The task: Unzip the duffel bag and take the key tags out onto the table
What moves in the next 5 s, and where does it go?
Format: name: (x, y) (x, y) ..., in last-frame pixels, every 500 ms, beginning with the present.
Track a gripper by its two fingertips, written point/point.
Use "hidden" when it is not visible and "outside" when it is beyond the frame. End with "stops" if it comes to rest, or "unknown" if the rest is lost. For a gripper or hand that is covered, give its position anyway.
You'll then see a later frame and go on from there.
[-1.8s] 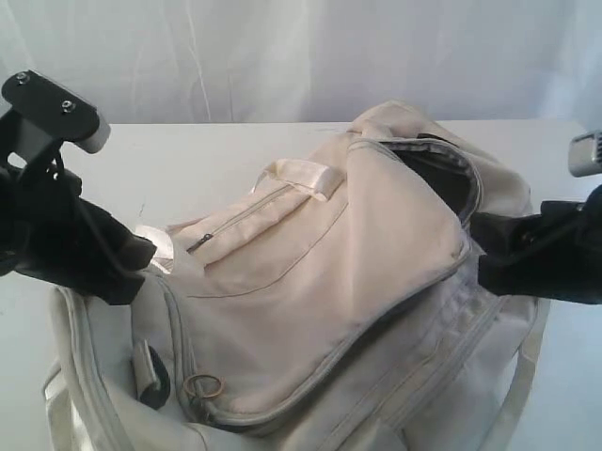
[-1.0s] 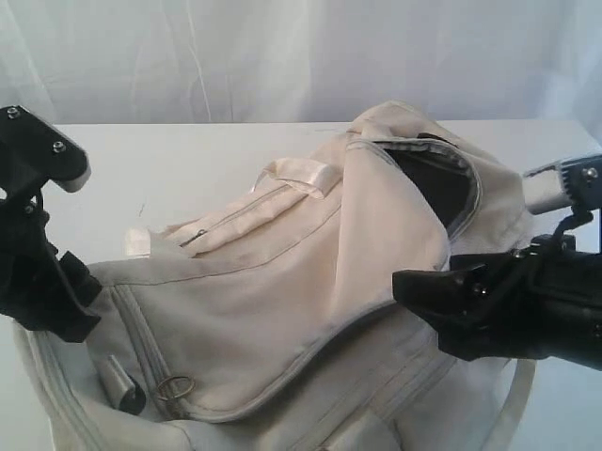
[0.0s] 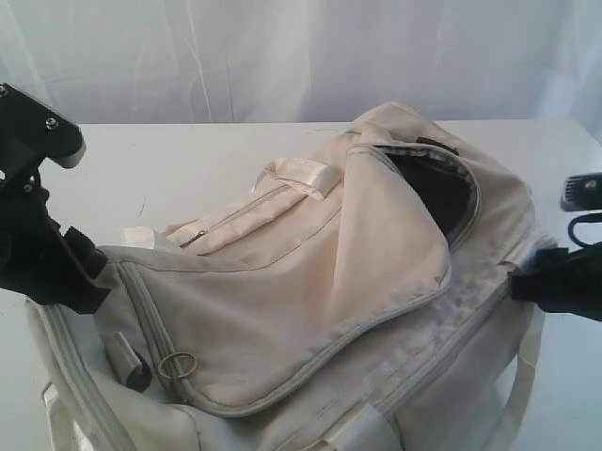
beige duffel bag: (310, 305) (299, 302) (315, 301) (315, 301) (315, 301) (316, 301) (317, 301) (329, 301) (343, 295) stops
left gripper: (108, 291)/(106, 260) (113, 295)/(109, 268) (120, 336)/(130, 314) (123, 331)/(134, 306) (126, 324)/(137, 299) (127, 324)/(138, 298) (127, 323)/(137, 298) (162, 338)/(170, 320) (193, 355)/(199, 340) (209, 337)/(215, 318) (220, 282)/(183, 246)
right gripper: (510, 284)/(534, 257) (441, 213)/(449, 206) (423, 137)/(429, 130) (451, 165)/(455, 156) (440, 216)/(420, 184) (420, 228)/(394, 203) (404, 224)/(366, 207) (386, 179)/(357, 158) (395, 117)/(378, 99) (409, 101)/(384, 70) (358, 247)/(333, 204)

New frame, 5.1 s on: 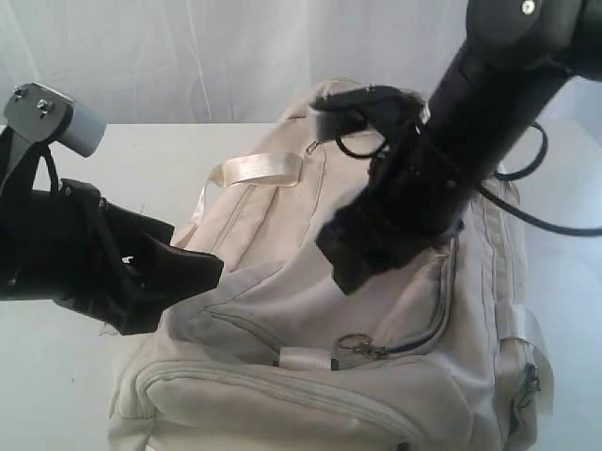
beige duffel bag: (342, 291) (342, 291) (343, 291) (323, 264) (303, 237) (298, 233) (296, 234) (296, 234) (296, 234) (296, 234) (293, 239)
left gripper: (222, 269)/(174, 229) (222, 269)/(174, 229) (221, 273)/(176, 236) (222, 277)/(177, 240) (223, 281)/(178, 244) (221, 280)/(176, 243) (235, 230)/(190, 191) (222, 203)/(220, 163) (191, 192)/(192, 163) (193, 198)/(188, 173) (167, 224)/(150, 197)
right gripper: (344, 284)/(320, 240) (428, 247)/(453, 205) (392, 262)/(419, 235) (349, 194)/(367, 175) (305, 125)/(316, 115) (258, 52)/(285, 62) (280, 75)/(316, 85) (337, 173)/(388, 158) (390, 245)/(445, 224) (409, 297)/(464, 275) (417, 300)/(474, 277)

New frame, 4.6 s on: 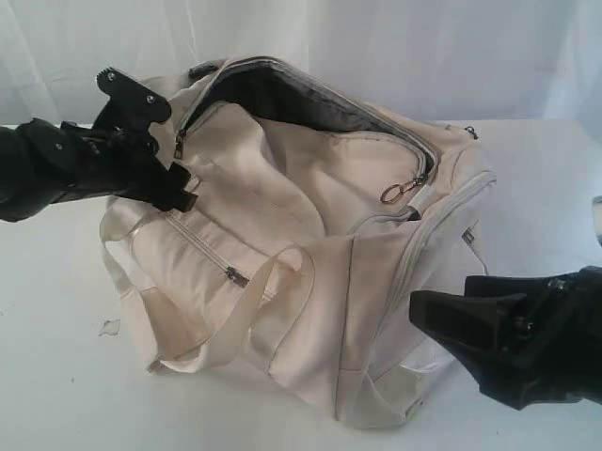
beige duffel bag: (296, 234) (292, 240) (287, 246) (279, 256) (277, 260) stops
left gripper: (195, 199)/(189, 175) (160, 230)/(140, 202) (125, 260)/(90, 229) (195, 184)/(141, 140) (277, 71)/(196, 24) (331, 127)/(287, 85) (386, 183)/(378, 145) (412, 214)/(414, 169) (420, 227)/(415, 169) (413, 232)/(409, 184) (428, 220)/(420, 182)
right gripper: (411, 306)/(466, 285) (419, 298)/(476, 275) (427, 289)/(486, 266) (453, 229)/(494, 231) (484, 153)/(503, 188) (465, 163)/(488, 172) (446, 172)/(472, 157) (439, 179)/(469, 153) (440, 184)/(476, 157) (435, 184)/(472, 157) (435, 181)/(469, 155)

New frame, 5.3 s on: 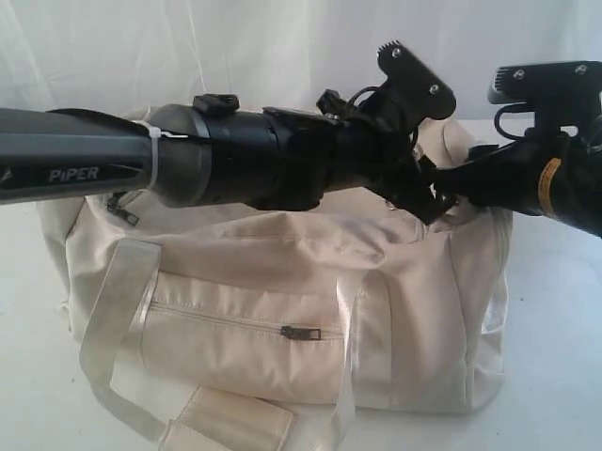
left gripper: (448, 206)/(435, 169) (420, 274)/(420, 230) (420, 276)/(412, 240) (420, 267)/(416, 229) (420, 257)/(421, 218) (423, 256)/(429, 216) (420, 265)/(346, 162) (418, 197)/(303, 96) (449, 227)/(320, 103) (477, 288)/(339, 120) (468, 395)/(309, 158)
right gripper: (435, 180)/(469, 154) (437, 180)/(472, 154) (433, 180)/(469, 154) (433, 181)/(469, 155) (434, 181)/(468, 155) (433, 182)/(468, 155) (432, 182)/(468, 155) (435, 179)/(470, 154) (430, 169)/(457, 148) (451, 160)/(470, 141) (461, 150)/(482, 130)

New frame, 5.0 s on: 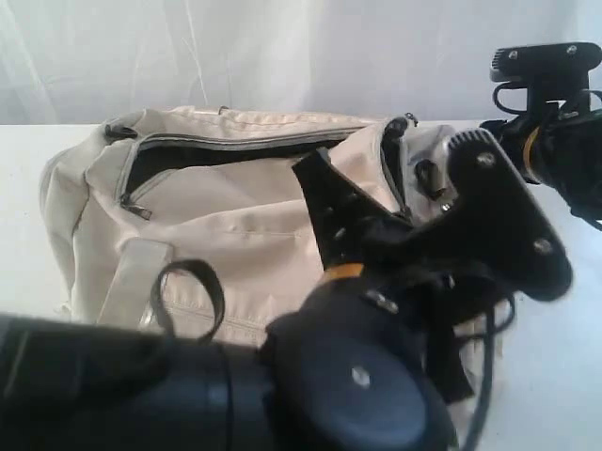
beige duffel bag: (277, 261) (276, 280) (276, 279) (277, 280) (277, 280) (277, 280) (280, 279) (278, 281) (267, 289) (257, 296) (254, 288)
left gripper: (468, 395)/(309, 158) (517, 352)/(369, 252) (465, 387)/(286, 137) (277, 171)/(136, 57) (210, 171)/(157, 129) (205, 178)/(166, 140) (190, 200)/(158, 164) (197, 206)/(161, 172) (242, 173)/(199, 141) (288, 139)/(237, 110) (288, 152)/(251, 127)
right gripper: (461, 150)/(482, 130) (431, 156)/(465, 137) (418, 150)/(451, 132) (416, 149)/(451, 130) (431, 167)/(465, 147) (429, 178)/(464, 158) (434, 185)/(467, 169) (425, 187)/(454, 175) (392, 188)/(412, 176) (360, 188)/(370, 177) (365, 174)/(374, 163)

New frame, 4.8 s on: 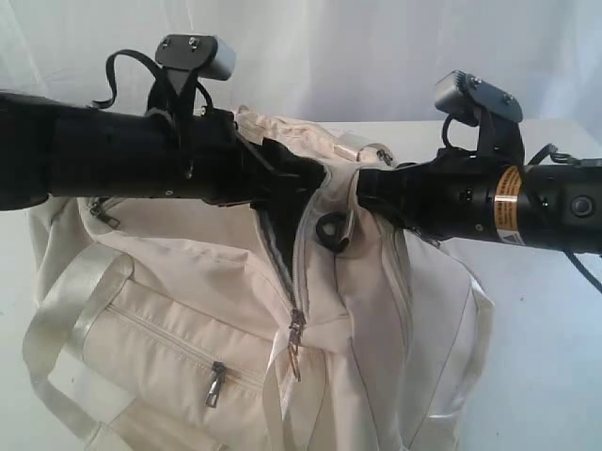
beige duffel bag: (256, 297) (252, 275) (254, 262) (256, 271) (256, 282) (258, 288) stops
left gripper: (320, 179)/(273, 144) (241, 112)/(218, 103) (172, 90)/(169, 102) (123, 177)/(122, 188) (144, 226)/(141, 236) (198, 288)/(184, 285) (237, 333)/(214, 299) (240, 351)/(217, 287) (188, 241)/(147, 179) (138, 191)/(100, 154) (166, 188)/(141, 158)
right gripper: (357, 188)/(367, 177) (377, 153)/(385, 143) (394, 127)/(400, 117) (384, 126)/(389, 117) (331, 56)/(345, 45) (271, 117)/(292, 95) (249, 202)/(270, 173) (214, 195)/(225, 178) (153, 239)/(155, 228) (57, 330)/(54, 315) (47, 322)/(40, 305)

